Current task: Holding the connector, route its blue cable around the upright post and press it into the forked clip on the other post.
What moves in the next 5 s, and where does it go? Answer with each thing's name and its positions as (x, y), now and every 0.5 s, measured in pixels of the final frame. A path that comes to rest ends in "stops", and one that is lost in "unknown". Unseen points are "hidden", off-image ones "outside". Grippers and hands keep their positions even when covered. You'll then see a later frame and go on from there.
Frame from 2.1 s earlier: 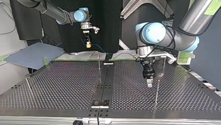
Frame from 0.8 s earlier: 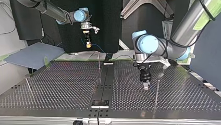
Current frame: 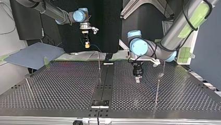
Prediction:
blue cable with connector: (126, 59) (127, 61) (128, 62) (129, 62) (129, 61) (129, 61) (129, 60) (130, 59) (130, 57) (131, 55) (131, 55)
robot's left gripper: (139, 79) (134, 74) (130, 68) (128, 65) (125, 61) (123, 62) (120, 61) (120, 60) (118, 59) (112, 58) (110, 58)

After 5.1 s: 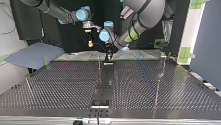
blue cable with connector: (131, 55) (131, 57) (130, 57) (130, 59) (129, 60) (129, 61) (129, 61) (129, 61) (128, 60) (127, 61) (127, 61)
robot's right gripper: (91, 44) (90, 45) (89, 44) (88, 44) (88, 44) (88, 44) (88, 44) (86, 44) (85, 45) (83, 47) (83, 48)

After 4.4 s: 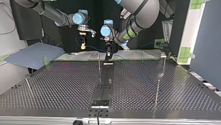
robot's left gripper: (109, 55) (107, 54) (106, 55) (105, 55) (106, 55) (107, 57) (108, 58) (108, 60) (108, 61) stops
robot's right gripper: (83, 47) (83, 48) (81, 49) (79, 49) (79, 50) (78, 50) (77, 51) (76, 52) (73, 53) (72, 55) (71, 56)

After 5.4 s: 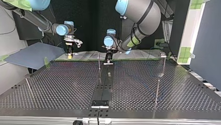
blue cable with connector: (126, 64) (127, 63) (127, 61) (128, 60) stops
robot's left gripper: (109, 62) (108, 60) (107, 57) (107, 53) (103, 49) (102, 46) (103, 47) (104, 46) (104, 46) (105, 46) (106, 45)

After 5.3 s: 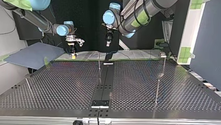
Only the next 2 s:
robot's left gripper: (108, 44) (111, 40) (115, 38) (117, 36) (120, 32)

